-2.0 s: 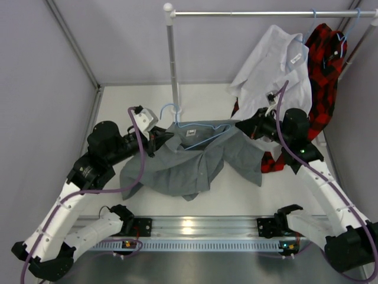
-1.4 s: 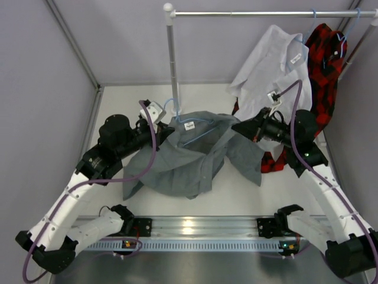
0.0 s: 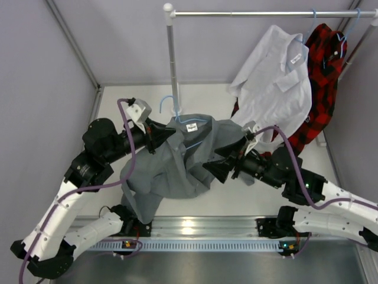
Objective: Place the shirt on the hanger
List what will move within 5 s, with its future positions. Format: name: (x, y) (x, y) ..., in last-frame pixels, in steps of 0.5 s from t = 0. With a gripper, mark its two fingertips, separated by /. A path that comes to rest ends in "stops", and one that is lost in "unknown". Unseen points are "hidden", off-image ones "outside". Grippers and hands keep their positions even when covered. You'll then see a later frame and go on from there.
grey button-up shirt: (182, 162) (185, 168) (186, 174) (187, 176) (189, 173) (204, 165) (209, 167) (209, 166) (208, 165) (217, 144) (239, 121)
light blue wire hanger: (185, 127) (194, 143) (200, 155) (201, 157) (205, 152) (230, 143) (236, 145) (238, 145) (238, 143) (246, 114) (262, 77)
robot's left gripper: (174, 128)/(175, 129) (192, 143)/(192, 143) (194, 150)/(194, 150) (193, 153)/(193, 154) (181, 129)/(190, 151) (146, 130)/(165, 136) (167, 141)/(176, 144) (155, 134)/(155, 134) (150, 131)/(150, 131) (117, 120)/(140, 114) (103, 134)/(129, 133)
robot's right gripper: (204, 163)/(214, 150) (206, 139)/(218, 124) (196, 148)/(200, 134) (195, 140)/(196, 135) (198, 132)/(198, 131) (228, 125)/(228, 125) (232, 127)/(233, 127) (236, 128)/(237, 127) (241, 130)/(241, 130) (241, 99)/(242, 98) (281, 35)/(281, 35)

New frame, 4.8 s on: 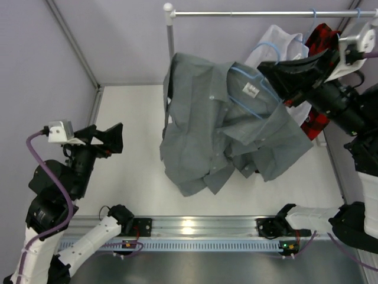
grey button-up shirt: (227, 122) (257, 118) (237, 147) (234, 131) (232, 121) (231, 123) stops
light blue wire hanger: (255, 85) (272, 64) (233, 70) (237, 48) (238, 36) (235, 41) (233, 46) stops
robot's left gripper: (96, 125)/(121, 123) (124, 147)/(148, 150) (123, 148)/(146, 150) (121, 148)/(144, 150) (123, 148)/(145, 151) (124, 149)/(146, 152) (124, 148)/(146, 151) (111, 148)/(135, 144) (101, 149)/(124, 142) (100, 153)/(123, 146) (105, 152)/(128, 147)
robot's right gripper: (260, 63)/(261, 62) (273, 34)/(274, 34) (229, 50)/(229, 49) (233, 25)/(234, 25) (238, 10)/(238, 9) (231, 21)/(231, 21) (225, 27)/(232, 25) (230, 35)/(256, 30) (275, 107)/(303, 106) (284, 141)/(312, 143) (287, 144)/(315, 148)

